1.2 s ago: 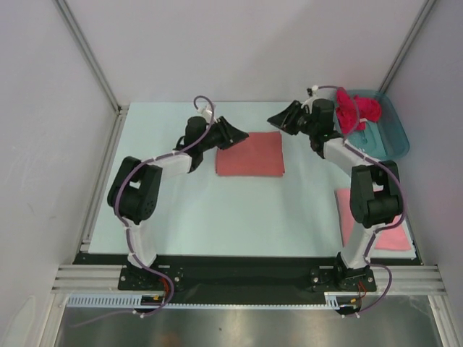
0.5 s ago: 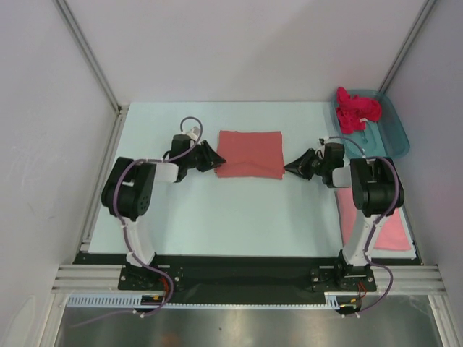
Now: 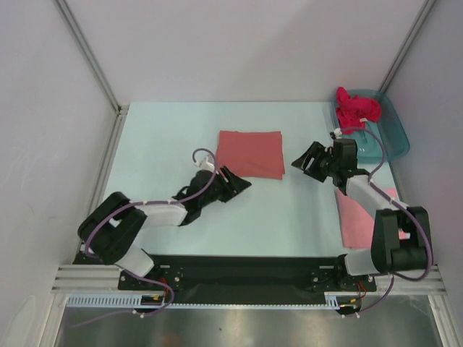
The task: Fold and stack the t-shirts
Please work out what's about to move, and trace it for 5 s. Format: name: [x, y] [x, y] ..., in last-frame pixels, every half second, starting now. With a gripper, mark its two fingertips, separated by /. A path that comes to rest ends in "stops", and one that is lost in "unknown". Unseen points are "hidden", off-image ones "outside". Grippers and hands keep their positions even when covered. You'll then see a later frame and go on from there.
folded dark salmon t-shirt: [250, 154] [250, 154] [250, 154] [248, 154] [245, 153] [243, 153] [245, 155] [247, 160] [270, 172] [296, 185] [319, 194]
robot's left gripper: [242, 188]/[250, 182] [272, 190]/[276, 178] [272, 181]/[274, 172] [269, 175]/[269, 174] [258, 170]/[258, 170] [257, 170]/[257, 170] [251, 168]/[251, 168] [252, 176]/[252, 176] [273, 209]/[278, 202] [275, 236]/[280, 233] [264, 214]/[271, 219]
robot's right gripper: [293, 163]/[305, 171] [299, 158]/[314, 167] [302, 153]/[316, 164] [297, 152]/[314, 164] [282, 154]/[294, 164] [270, 151]/[280, 163] [265, 148]/[273, 161] [274, 159]/[274, 159] [308, 172]/[308, 172] [335, 189]/[335, 189] [352, 189]/[352, 189]

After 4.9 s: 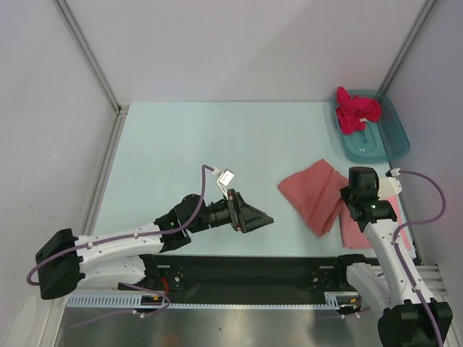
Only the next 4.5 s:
folded dark salmon t-shirt: [315, 194] [331, 192] [345, 190] [357, 190] [363, 191] [366, 195] [369, 201] [370, 207] [370, 212] [371, 214]
robot's left gripper: [266, 215]/[273, 219] [255, 209]/[264, 212] [251, 206]/[260, 208] [254, 207]/[262, 208] [256, 207]/[263, 208] [258, 206]/[264, 207] [257, 208]/[264, 208] stops
robot's right gripper: [349, 191]/[349, 191] [364, 181]/[364, 181] [382, 176]/[382, 176] [396, 176]/[396, 176] [404, 180]/[404, 180] [409, 188]/[409, 188] [406, 199]/[406, 199] [402, 218]/[402, 218] [401, 225]/[402, 228] [401, 203]/[406, 220]

